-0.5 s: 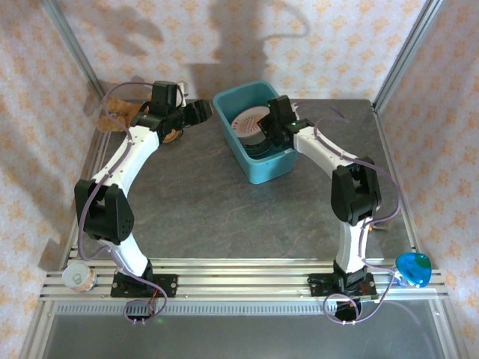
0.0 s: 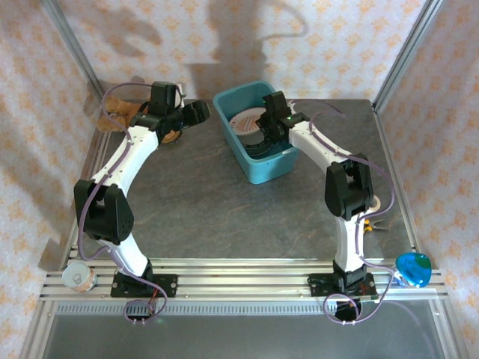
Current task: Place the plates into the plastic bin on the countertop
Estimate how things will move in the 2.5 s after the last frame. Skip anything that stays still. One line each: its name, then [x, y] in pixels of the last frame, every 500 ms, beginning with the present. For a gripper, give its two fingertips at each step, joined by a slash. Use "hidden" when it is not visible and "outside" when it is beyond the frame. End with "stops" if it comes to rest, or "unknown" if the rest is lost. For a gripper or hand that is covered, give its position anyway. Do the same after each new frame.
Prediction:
robot's left gripper: [189, 117]/[206, 111] [188, 123]/[204, 117] [185, 129]/[202, 123] [146, 147]/[171, 140] [135, 162]/[161, 157] [138, 170]/[164, 166]
robot's right gripper: [263, 126]/[265, 128] [262, 123]/[268, 131] [262, 125]/[272, 135] [320, 106]/[346, 121] [330, 169]/[355, 177] [323, 165]/[348, 172]

